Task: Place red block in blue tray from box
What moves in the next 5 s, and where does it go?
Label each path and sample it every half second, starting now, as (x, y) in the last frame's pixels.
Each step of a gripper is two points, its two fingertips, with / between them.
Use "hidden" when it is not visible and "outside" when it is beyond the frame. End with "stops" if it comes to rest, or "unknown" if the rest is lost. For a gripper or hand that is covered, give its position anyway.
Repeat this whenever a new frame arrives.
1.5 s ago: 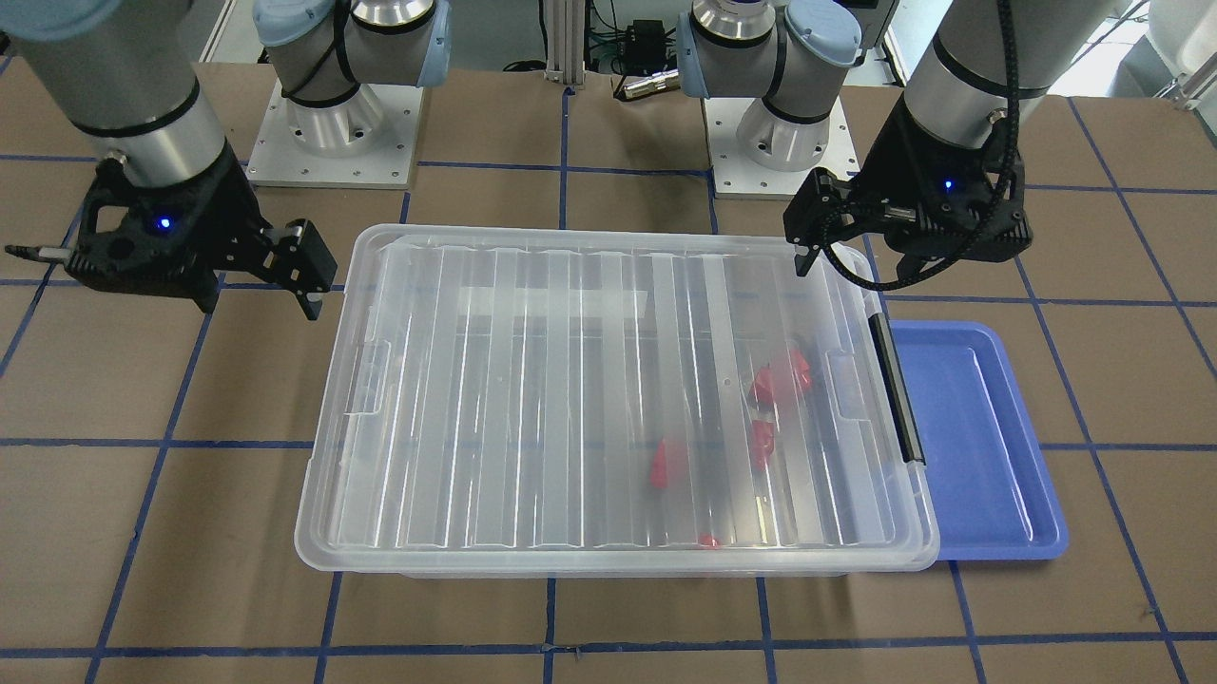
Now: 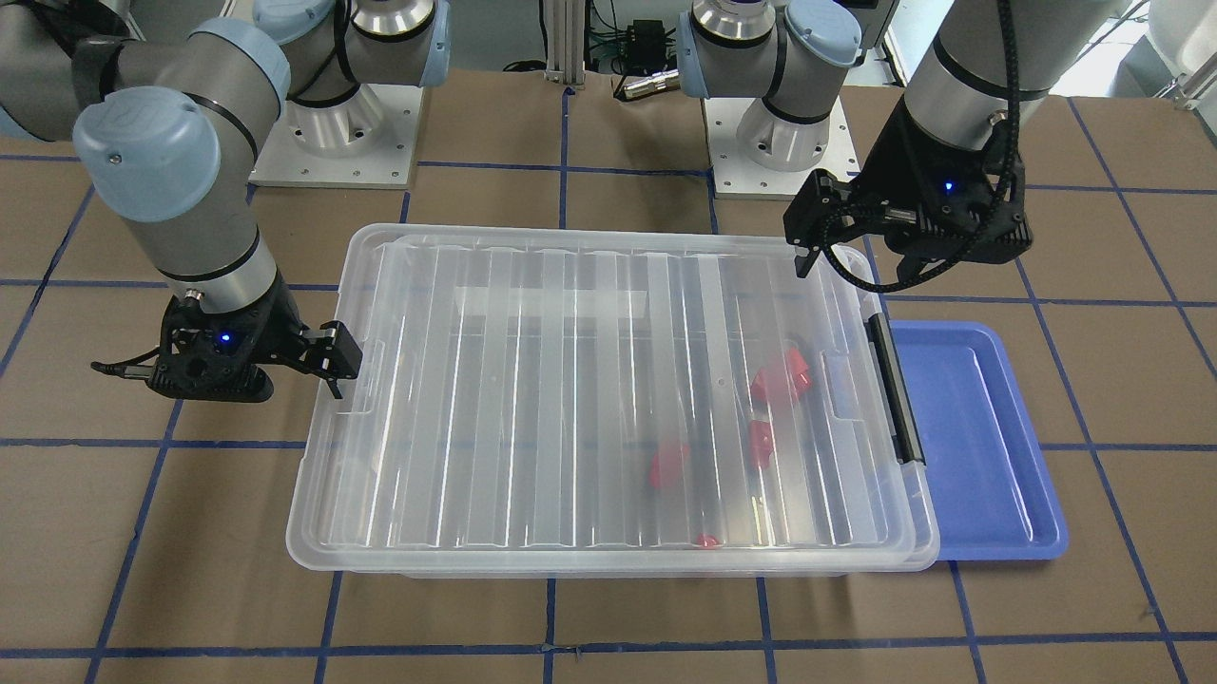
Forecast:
clear plastic box lid: (603, 393) (547, 392) (492, 390) (457, 388) (433, 386) (411, 384) stops
red block: (759, 445) (759, 445) (759, 445) (759, 445) (759, 445) (759, 445) (759, 445) (759, 445) (759, 445) (759, 445) (802, 435)
robot's left gripper: (897, 281)/(804, 272) (897, 281)/(804, 272) (897, 281)/(804, 272) (879, 285)/(789, 273) (844, 320)/(762, 305) (812, 365)/(737, 349) (796, 395)/(729, 380) (790, 414)/(726, 400) (787, 434)/(726, 422) (781, 444)/(738, 437) (782, 451)/(758, 447)
robot's right gripper: (336, 390)/(250, 386) (283, 387)/(193, 375) (227, 381)/(136, 363) (179, 369)/(89, 345) (147, 366)/(59, 337) (140, 364)/(50, 334) (174, 364)/(79, 341) (267, 289)/(166, 272) (295, 276)/(198, 257) stops

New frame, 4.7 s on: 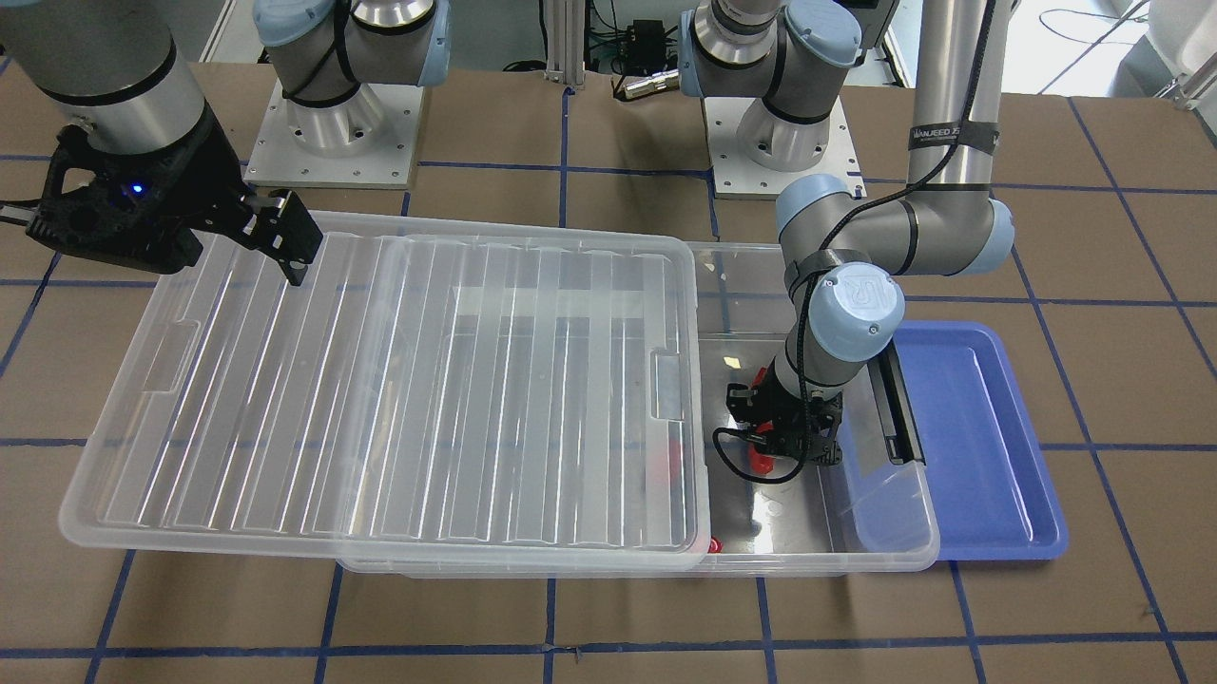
clear plastic box lid: (411, 384) (411, 384) (411, 384) (411, 384) (411, 384) (411, 384) (411, 384) (417, 384) (438, 386) (493, 388) (542, 390)
red block: (759, 445) (821, 431) (884, 417) (929, 417) (947, 438) (964, 458) stops
robot's left gripper: (777, 446)/(746, 441) (790, 451)/(765, 447) (836, 414)/(808, 410) (984, 394)/(956, 389) (1011, 445)/(986, 438) (999, 457)/(961, 449) (1055, 437)/(981, 419) (988, 343)/(903, 329) (883, 258)/(791, 252) (880, 253)/(787, 248) (893, 252)/(799, 249)
robot's right gripper: (296, 276)/(200, 258) (296, 277)/(200, 259) (296, 277)/(199, 259) (260, 283)/(162, 262) (101, 284)/(0, 256) (13, 276)/outside (84, 303)/outside (125, 318)/(41, 304) (161, 326)/(78, 312) (212, 329)/(126, 321) (277, 337)/(192, 328)

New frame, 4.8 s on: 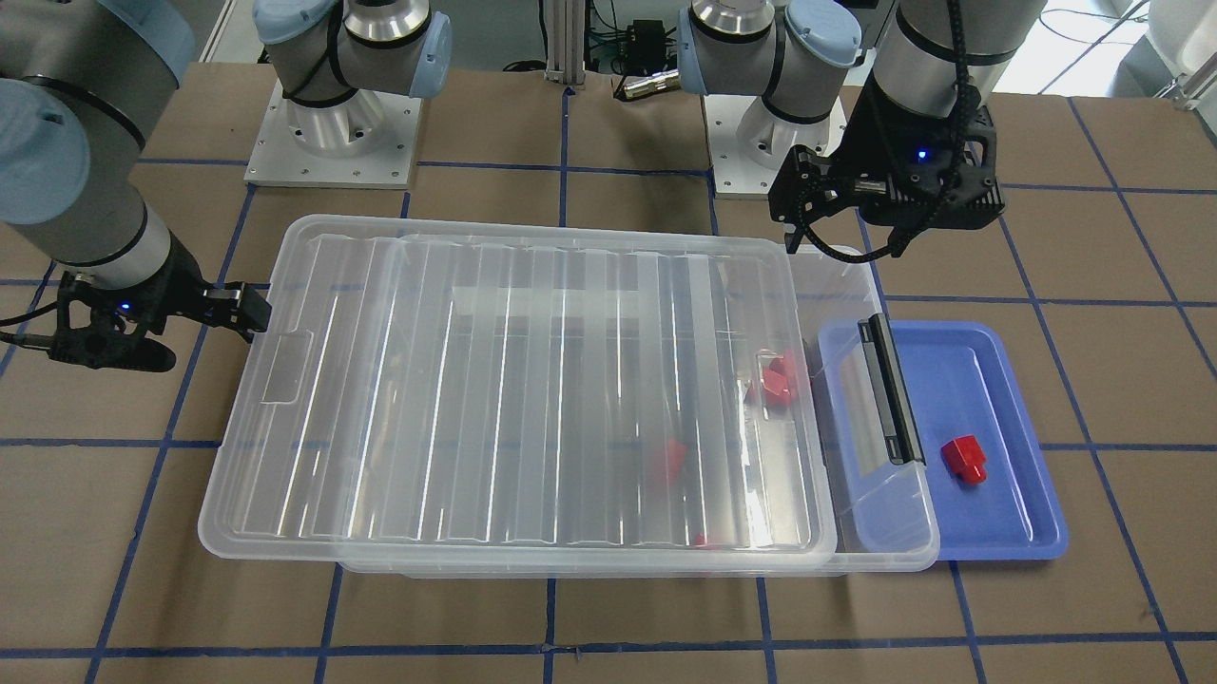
clear plastic box lid: (529, 389) (561, 391) (594, 393) (605, 393) stops
robot's right gripper: (250, 334)/(164, 325) (301, 339)/(216, 330) (315, 344)/(228, 337) (303, 340)/(212, 332) (294, 269)/(191, 262) (331, 237)/(234, 234) stops

